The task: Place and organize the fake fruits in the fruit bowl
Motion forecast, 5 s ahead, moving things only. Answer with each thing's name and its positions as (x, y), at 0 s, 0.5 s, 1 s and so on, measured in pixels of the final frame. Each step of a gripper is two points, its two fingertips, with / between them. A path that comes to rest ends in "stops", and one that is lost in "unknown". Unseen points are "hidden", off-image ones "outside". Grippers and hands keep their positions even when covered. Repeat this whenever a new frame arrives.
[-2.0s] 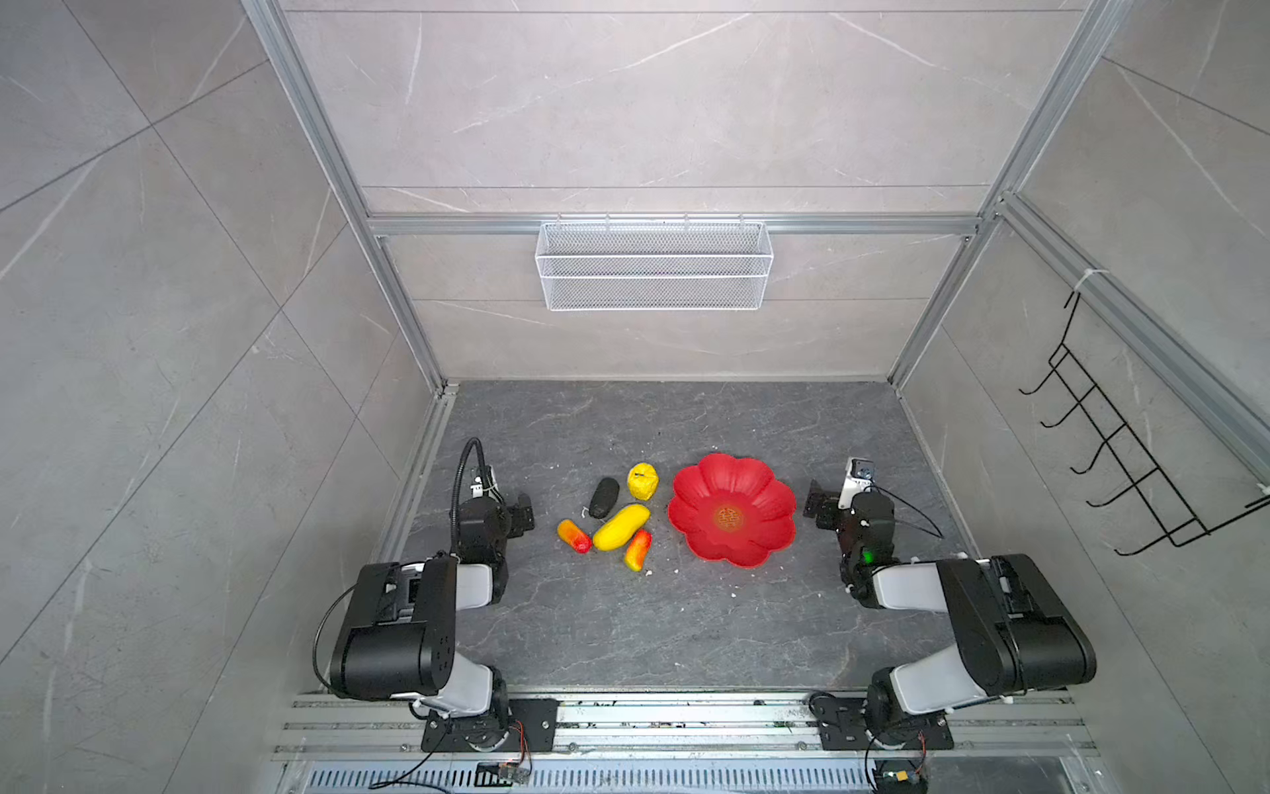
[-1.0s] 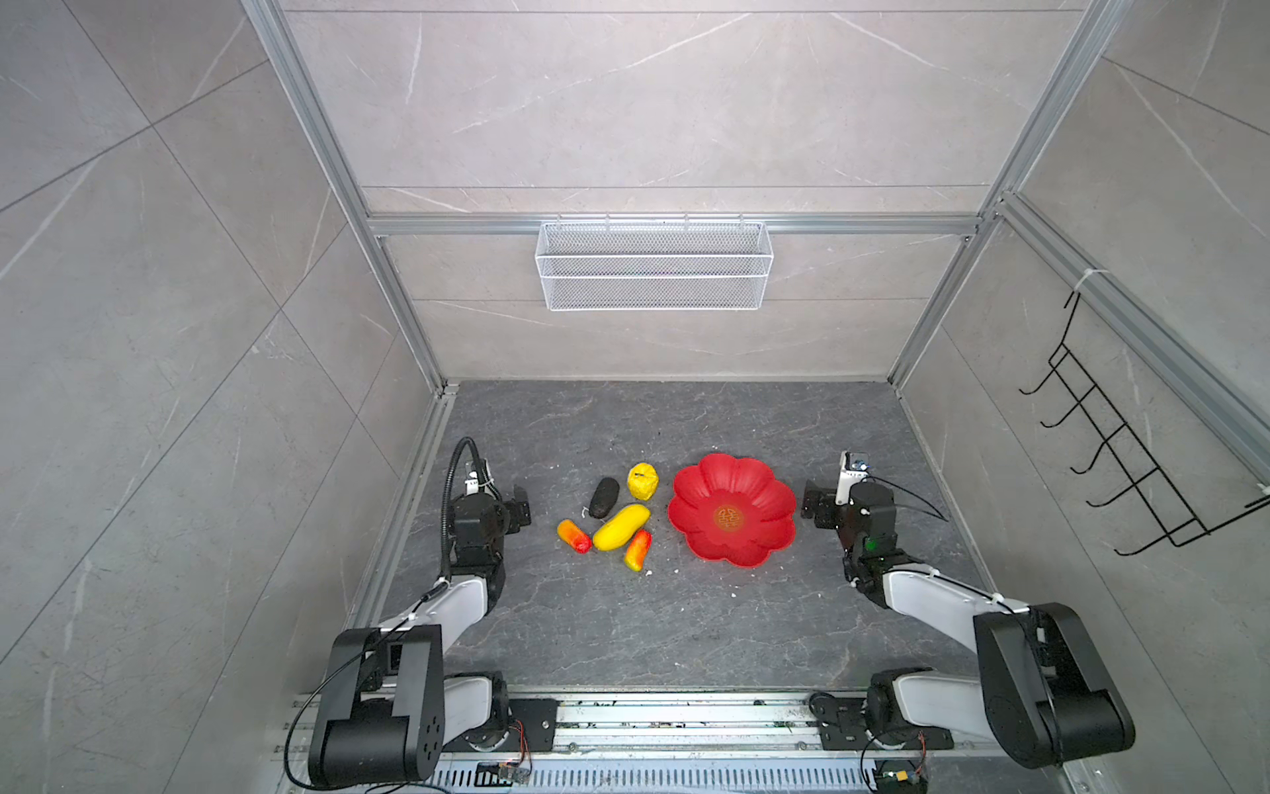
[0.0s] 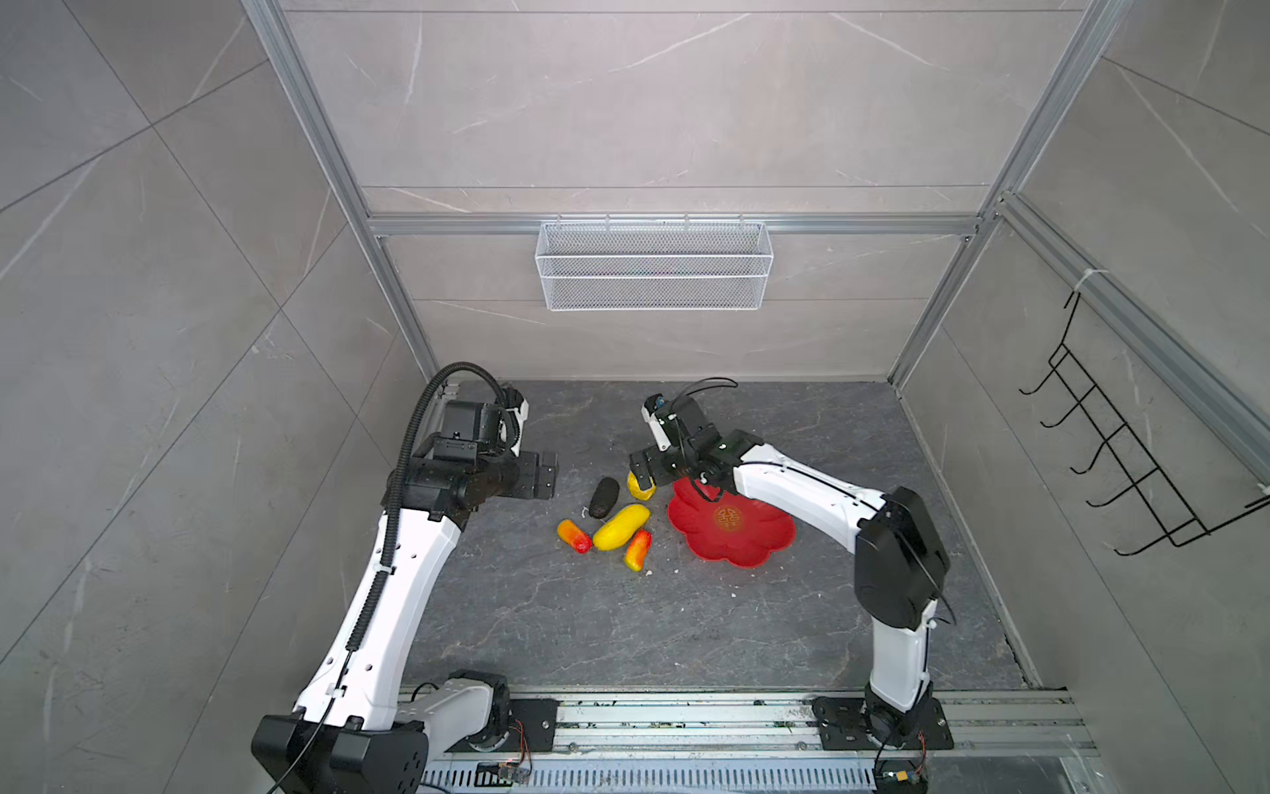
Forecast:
round yellow apple: (643, 480) (649, 473) (657, 462) (683, 447) (706, 468) (730, 489) (736, 493) (736, 492) (736, 492) hidden hidden
left gripper: (554, 494)/(554, 457) (551, 513)/(556, 474) (550, 519)/(556, 480) stops
right gripper: (641, 490)/(631, 457) (643, 488)/(633, 455) (654, 478)/(645, 445) (681, 463)/(673, 431) (703, 482)/(695, 451) (724, 501)/(718, 471) (721, 495)/(716, 460) (670, 515)/(653, 487) (640, 539)/(614, 521) stops

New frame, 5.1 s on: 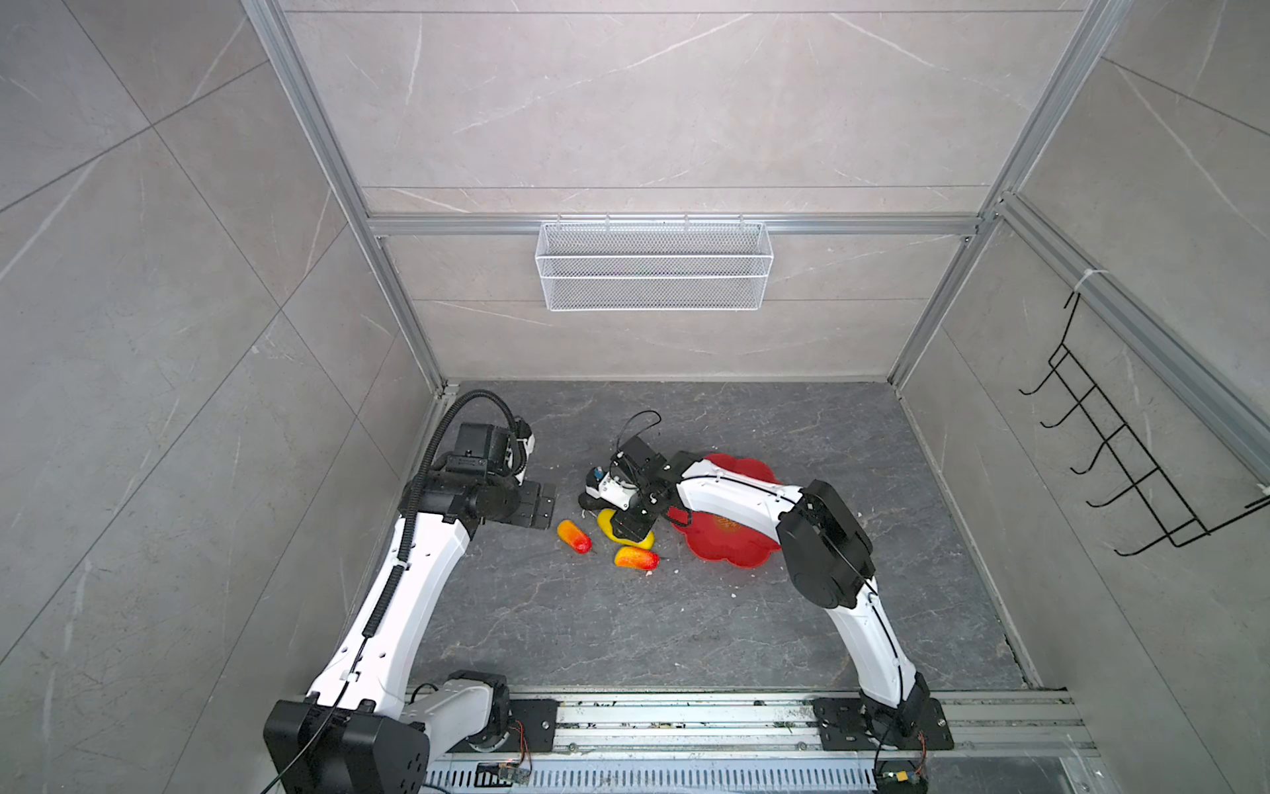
long yellow mango: (625, 530) (637, 516) (732, 492) (778, 509) (768, 511) (760, 514) stops
small red-orange mango: (635, 560) (635, 560) (635, 560) (635, 560) (635, 560) (635, 560) (635, 560) (635, 560) (635, 560) (635, 558) (648, 529)
right gripper: (635, 540)/(613, 524) (651, 530)/(627, 512) (738, 511)/(720, 487) (766, 522)/(762, 489) (759, 522)/(755, 492) (757, 520)/(753, 491) (729, 516)/(721, 482) (670, 559)/(651, 533) (643, 581)/(619, 560) (644, 575)/(622, 552) (659, 550)/(639, 525)

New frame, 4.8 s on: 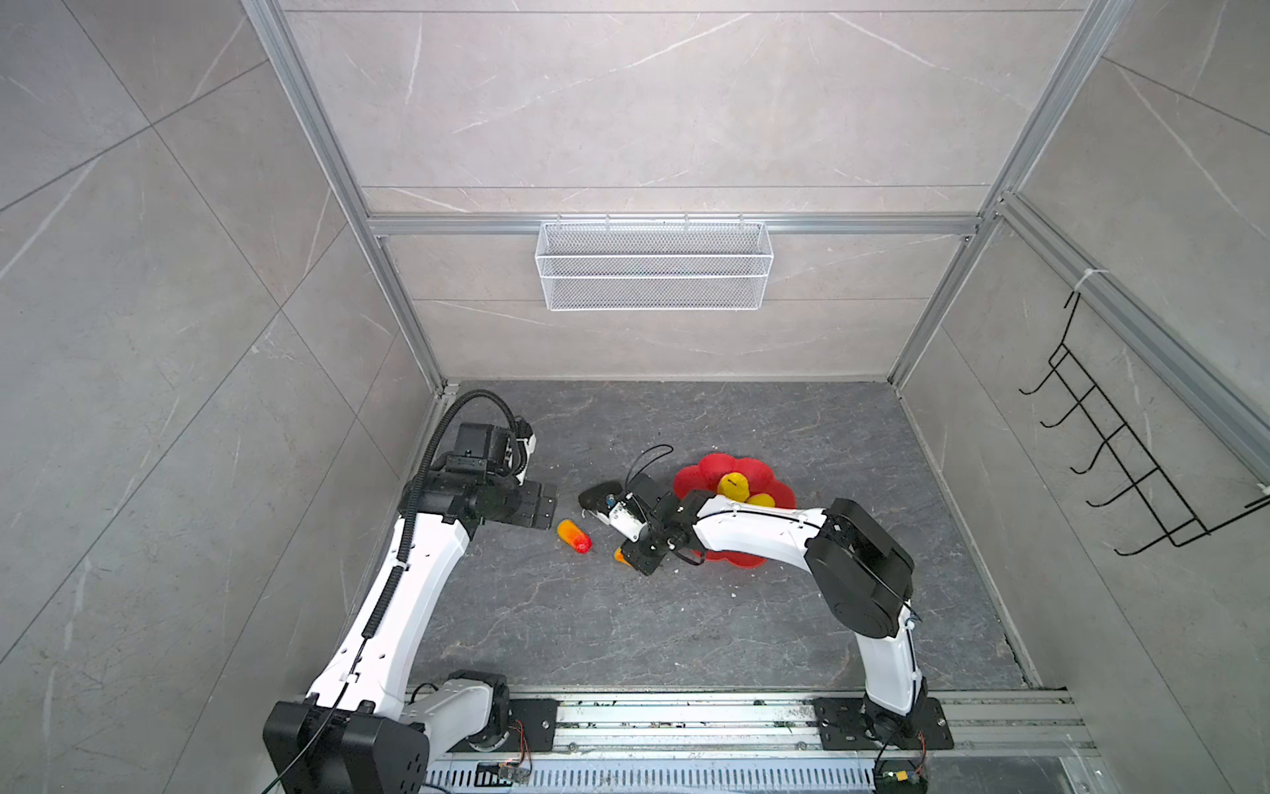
small red-orange mango: (635, 556) (663, 498) (682, 502) (701, 505) (707, 506) (707, 508) (707, 508) (707, 508) hidden hidden hidden
dark avocado: (601, 494) (601, 494) (601, 494) (601, 494) (601, 494) (601, 494) (601, 494) (601, 494) (642, 494) (697, 494) (704, 514)
right gripper: (645, 574)/(623, 550) (675, 524)/(657, 496) (687, 522)/(674, 494) (699, 521)/(692, 491) (702, 518)/(695, 486) (634, 524)/(612, 497) (606, 522)/(582, 502) (609, 514)/(584, 495) (652, 515)/(627, 493) (707, 520)/(685, 494) (706, 536)/(687, 508)

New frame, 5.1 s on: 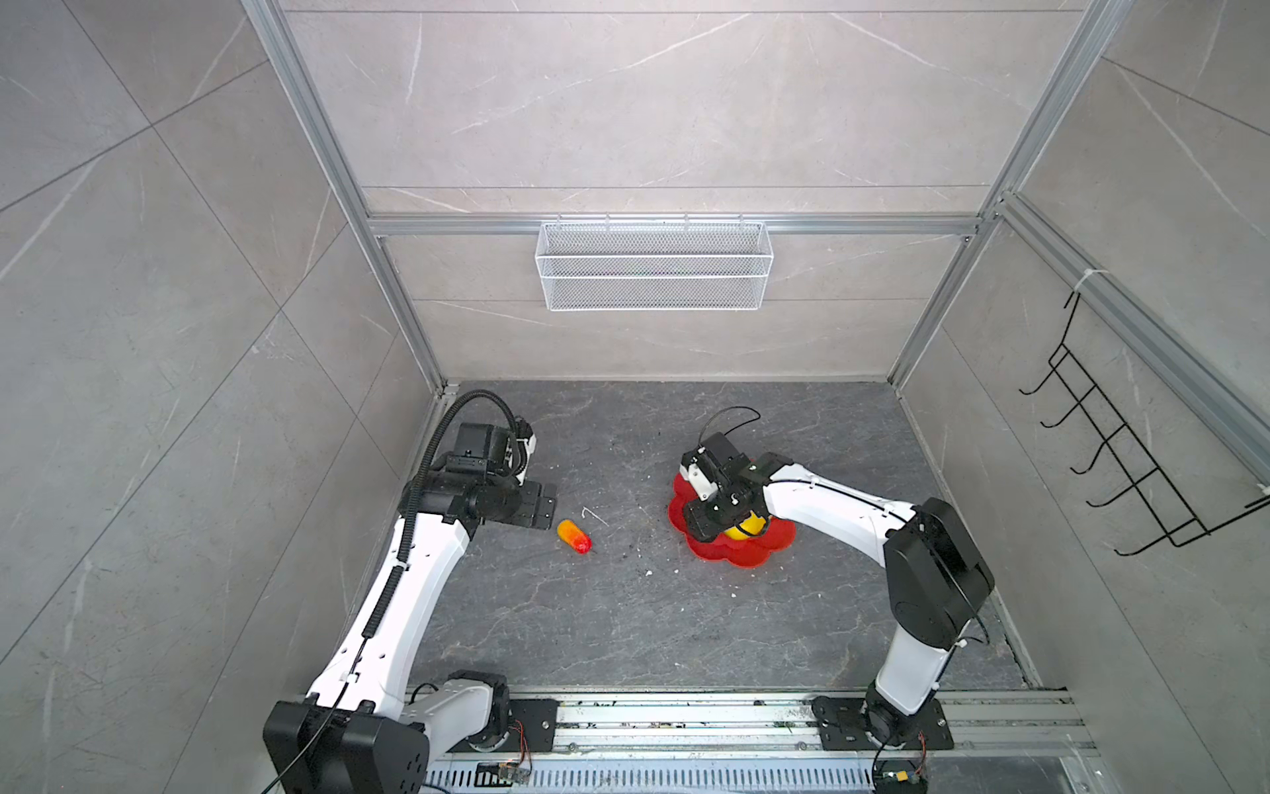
small red-orange mango: (574, 536) (574, 536) hidden hidden hidden hidden (688, 520) (727, 535) (749, 543) stops
right gripper: (704, 540)/(687, 512) (697, 536)/(679, 505) (672, 538)/(654, 508) (634, 543)/(615, 517) (596, 549)/(577, 526) (634, 547)/(614, 522) (706, 547)/(683, 523) (753, 561)/(725, 546) (779, 571)/(747, 560) (783, 542)/(760, 519) (816, 524)/(813, 492)

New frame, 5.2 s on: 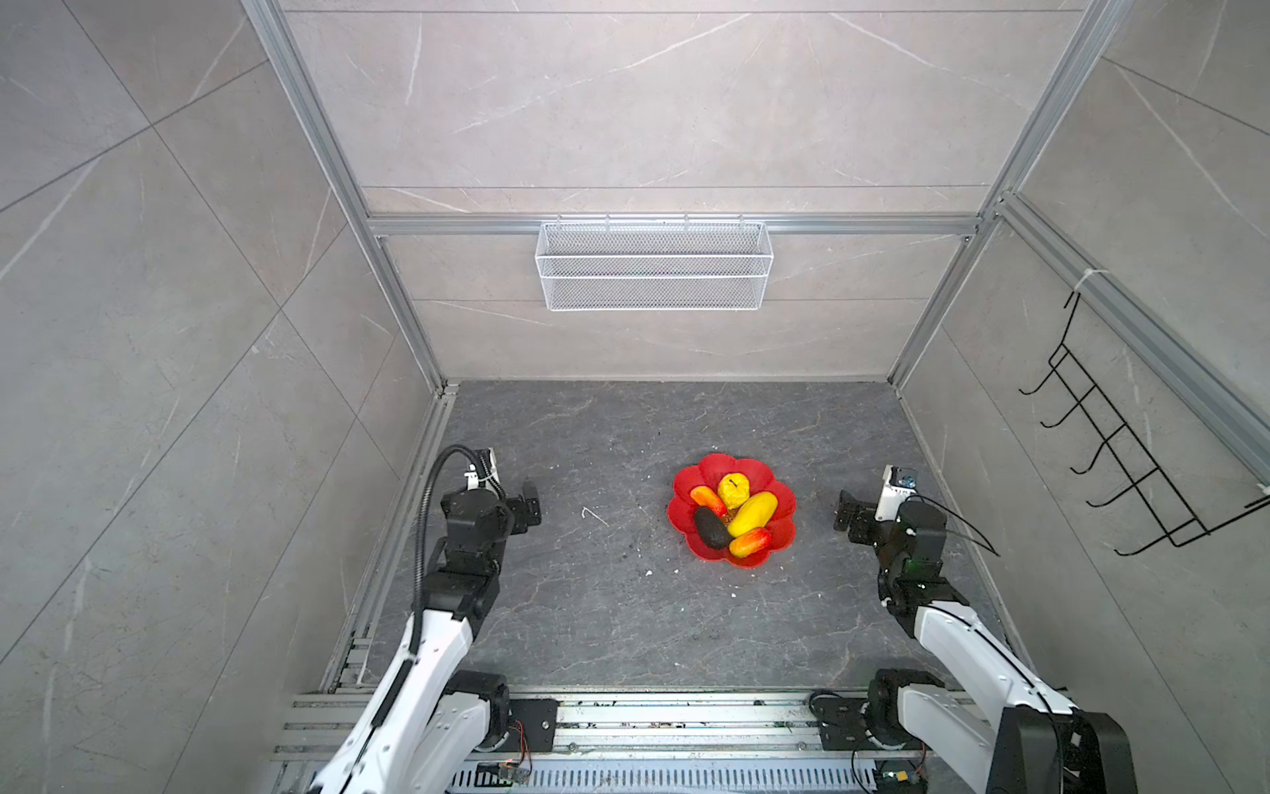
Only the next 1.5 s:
right gripper: (835, 526)/(841, 492) (815, 527)/(820, 496) (806, 521)/(811, 490) (804, 518)/(810, 485)

